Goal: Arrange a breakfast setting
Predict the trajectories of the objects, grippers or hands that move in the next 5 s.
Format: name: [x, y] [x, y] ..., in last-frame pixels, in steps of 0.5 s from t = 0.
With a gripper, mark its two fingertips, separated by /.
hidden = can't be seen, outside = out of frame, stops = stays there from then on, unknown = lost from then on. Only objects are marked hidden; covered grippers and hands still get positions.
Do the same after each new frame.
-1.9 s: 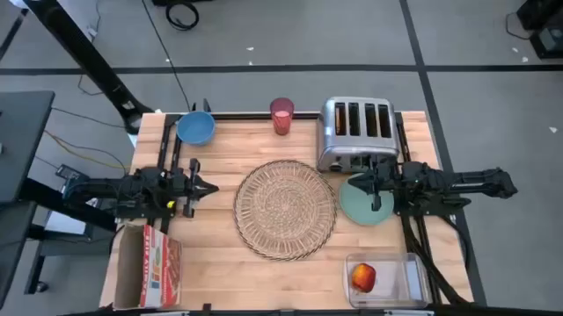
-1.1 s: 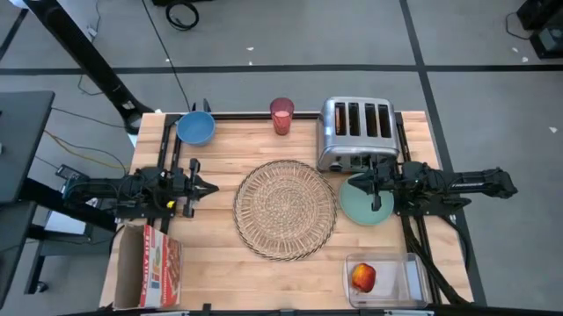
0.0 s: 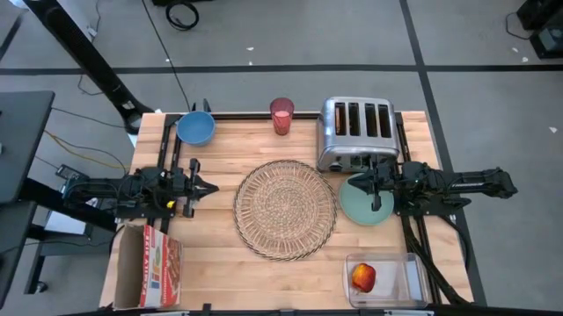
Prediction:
blue bowl: [196, 128] [196, 128] [196, 128] [196, 128] [196, 128] [196, 128] [196, 128] [196, 128] [197, 129] [199, 134] [233, 148]
robot's left gripper: [219, 188]/[219, 190] [219, 188]/[219, 190] [219, 188]/[218, 189] [212, 181]/[211, 182] [208, 139]/[208, 140] [213, 123]/[214, 123] [208, 129]/[213, 130] [204, 134]/[214, 138] [207, 137]/[213, 140] [210, 143]/[211, 144] [235, 167]/[235, 167]
robot's right gripper: [346, 181]/[346, 180] [346, 181]/[346, 180] [346, 181]/[346, 180] [347, 174]/[347, 174] [352, 163]/[352, 162] [370, 142]/[370, 142] [351, 152]/[351, 151] [349, 155]/[349, 152] [349, 155]/[349, 152] [349, 155]/[350, 150] [343, 161]/[346, 154]

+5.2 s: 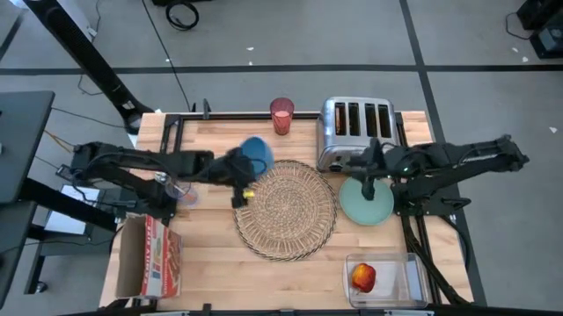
blue bowl: [256, 156] [290, 173] [292, 185] [294, 190] [298, 195] stops
green plate: [366, 199] [366, 199] [366, 199] [366, 199] [366, 199] [366, 199] [358, 200] [316, 204] [275, 208] [260, 215] [261, 223]
robot's left gripper: [258, 179]/[258, 180] [287, 195]/[287, 196] [287, 208]/[287, 208] [286, 209]/[285, 210] [285, 208]/[283, 215] [270, 204]/[268, 212] [228, 196]/[226, 205] [211, 193]/[208, 203] [205, 185]/[203, 194] [199, 173]/[198, 182] [199, 172]/[198, 181]
robot's right gripper: [342, 174]/[344, 165] [343, 215]/[345, 207] [345, 224]/[348, 217] [341, 224]/[345, 218] [338, 220]/[344, 216] [337, 209]/[343, 205] [344, 213]/[347, 211] [344, 201]/[344, 201] [287, 216]/[287, 216] [260, 252]/[260, 251] [276, 249]/[276, 249]

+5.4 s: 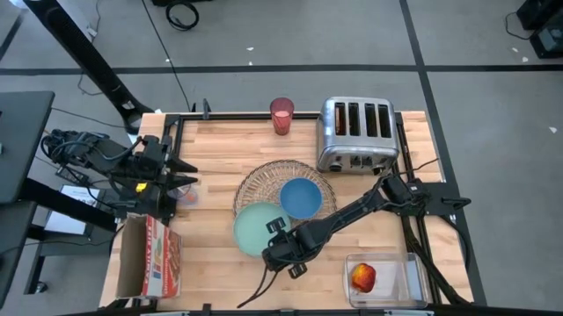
slice of toast: [339, 120] [339, 120] [339, 120] [339, 120] [339, 120] [339, 120] [339, 119] [340, 117] [333, 124] [296, 169] [272, 209]
robot's right gripper: [278, 251]/[276, 248] [301, 227]/[299, 216] [320, 223]/[323, 214] [316, 211]/[320, 203] [336, 152]/[345, 146] [334, 115]/[344, 114] [335, 118]/[342, 117] [340, 122]/[343, 122] [346, 98]/[346, 98] [299, 169]/[299, 169] [266, 225]/[266, 225]

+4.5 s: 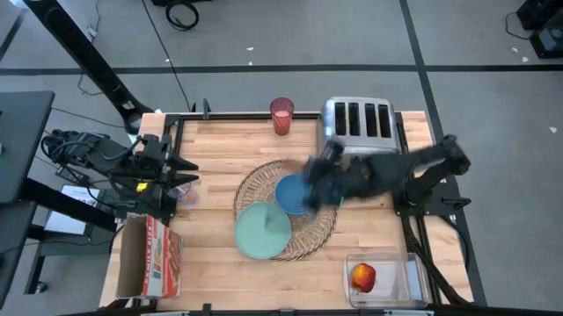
slice of toast: [296, 169] [272, 209] [259, 228] stops
red and yellow apple: [363, 277] [363, 277] [363, 277] [363, 277] [363, 277] [363, 277] [363, 277] [363, 277] [363, 276] [364, 271] [368, 265]
robot's left gripper: [200, 169]/[199, 178] [206, 173]/[204, 182] [207, 175]/[206, 184] [207, 175]/[206, 184] [206, 176]/[206, 185] [205, 181]/[203, 190] [204, 185]/[202, 194] stops
robot's right gripper: [299, 169]/[299, 169] [266, 225]/[266, 225] [260, 230]/[260, 229] [263, 237]/[262, 231] [273, 232]/[273, 219] [290, 241]/[294, 228] [356, 288]/[356, 270] [370, 299]/[362, 286] [366, 301]/[357, 292] [364, 298]/[355, 291] [365, 284]/[359, 280]

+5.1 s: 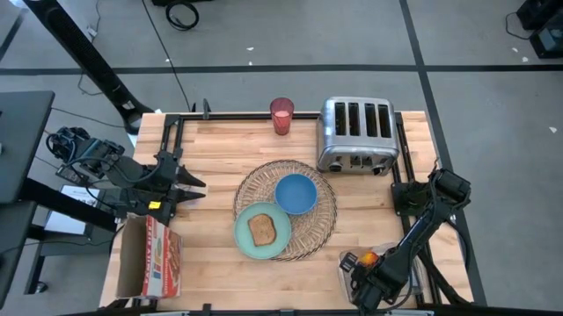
red and yellow apple: [369, 263] [371, 261] hidden hidden hidden hidden hidden hidden hidden hidden [259, 176]
robot's right gripper: [364, 283]/[359, 279] [369, 273]/[366, 269] [369, 269]/[367, 264] [371, 272]/[368, 265] [371, 267]/[368, 258] [372, 264]/[369, 258] [369, 260]/[369, 259] [369, 263]/[369, 263] [328, 227]/[328, 227] [261, 170]/[261, 170] [255, 169]/[255, 168]

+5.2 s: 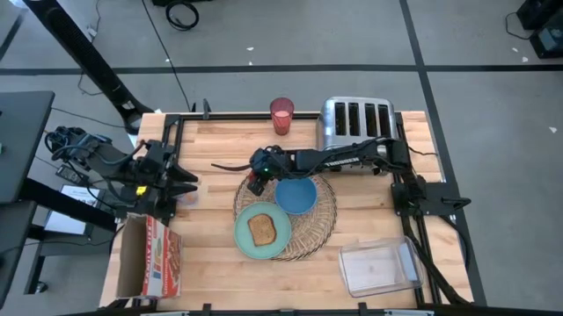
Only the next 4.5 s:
robot's left gripper: [199, 181]/[197, 189] [206, 188]/[204, 197] [205, 188]/[203, 196] [180, 166]/[184, 171] [174, 165]/[179, 168] [184, 157]/[191, 159] [185, 149]/[194, 153] [176, 148]/[184, 152] [157, 156]/[165, 154] [183, 134]/[189, 131]
robot's right gripper: [253, 170]/[253, 170] [253, 169]/[255, 166] [247, 168]/[250, 163] [241, 191]/[243, 185] [262, 190]/[266, 176] [304, 165]/[306, 143] [334, 161]/[334, 138] [358, 151]/[360, 128] [359, 142]/[361, 118] [353, 131]/[355, 107]

